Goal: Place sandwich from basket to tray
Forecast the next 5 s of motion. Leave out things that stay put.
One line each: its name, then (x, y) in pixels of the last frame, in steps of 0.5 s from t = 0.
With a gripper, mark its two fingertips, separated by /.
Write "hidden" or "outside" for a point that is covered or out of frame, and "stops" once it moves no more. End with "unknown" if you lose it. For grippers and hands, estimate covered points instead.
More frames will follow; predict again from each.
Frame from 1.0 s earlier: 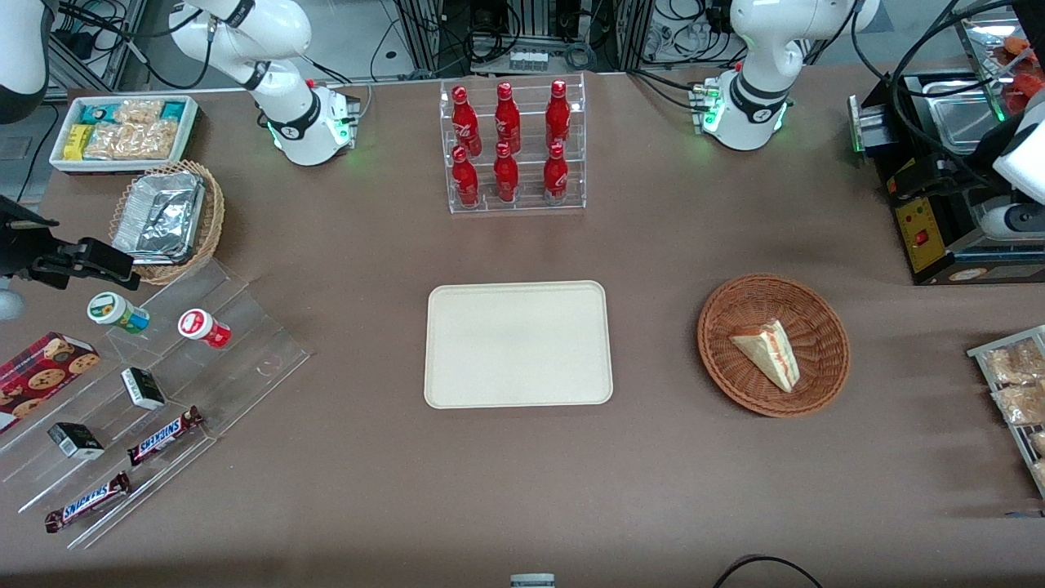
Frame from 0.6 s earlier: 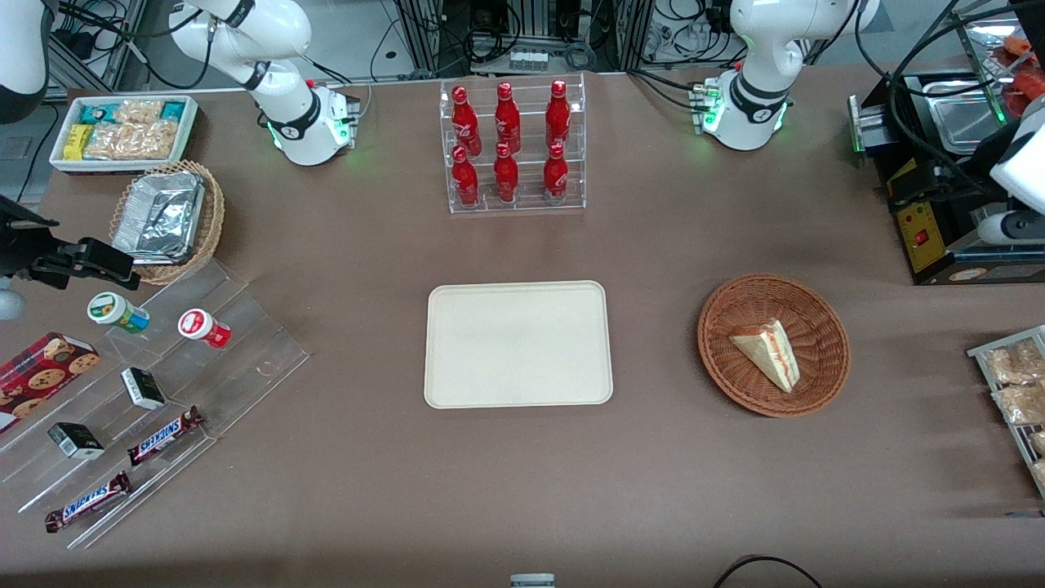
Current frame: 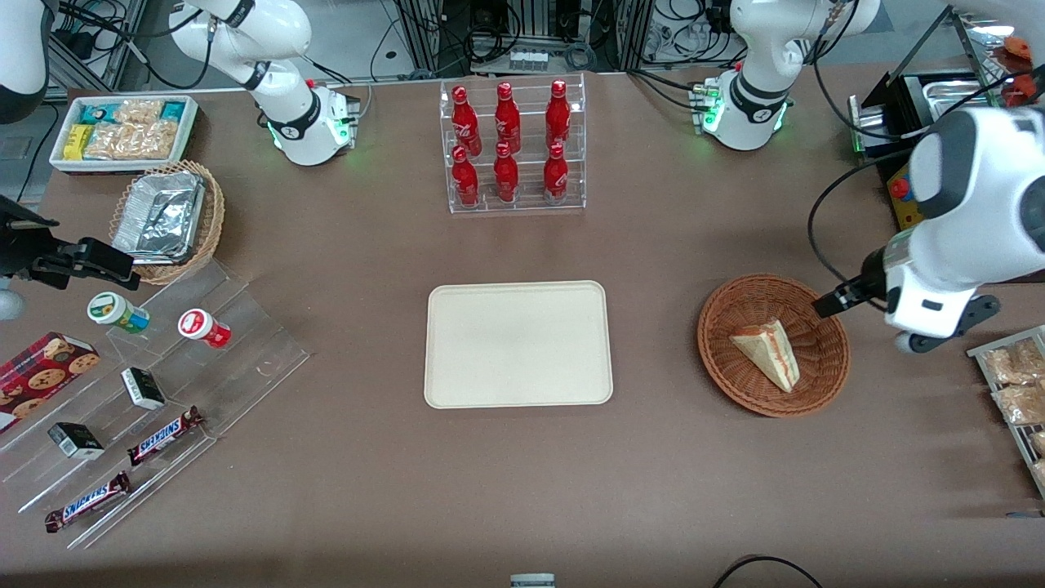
triangular sandwich: (767, 351) (767, 351) (767, 351) (767, 350) (765, 348) (720, 340) (635, 344) (572, 339) (534, 328) stops
gripper: (821, 305)/(868, 279) (792, 340)/(822, 304) (758, 344)/(787, 311) (755, 343)/(781, 316) (764, 338)/(772, 330) (727, 314)/(733, 310) (621, 318)/(627, 315) (548, 312)/(554, 309) (532, 307)/(538, 306) (529, 308)/(537, 307) (525, 307)/(565, 297)

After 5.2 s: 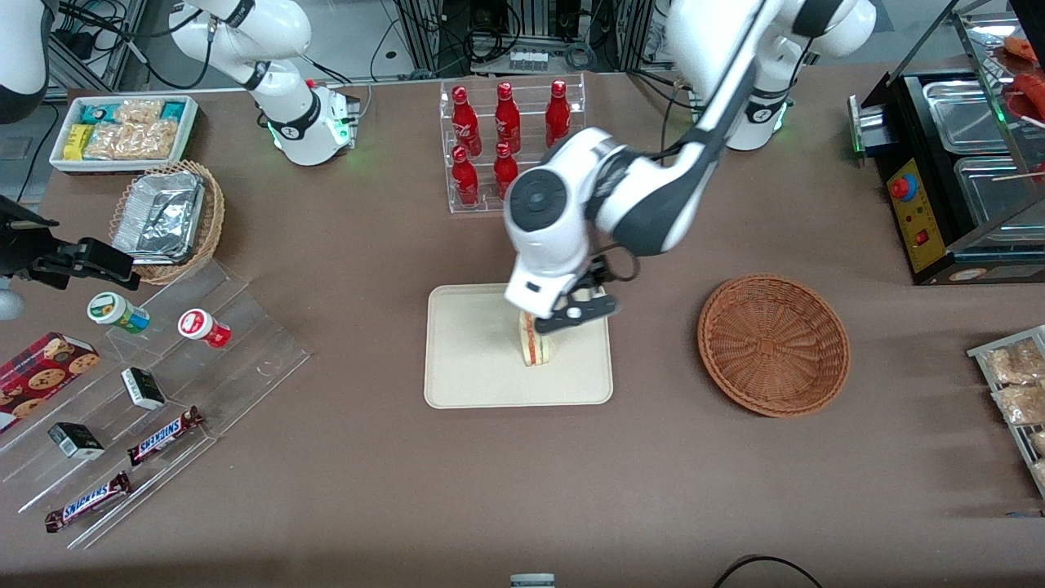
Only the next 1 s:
gripper: (550, 306)/(598, 289) (678, 277)/(736, 253) (833, 226)/(903, 209)

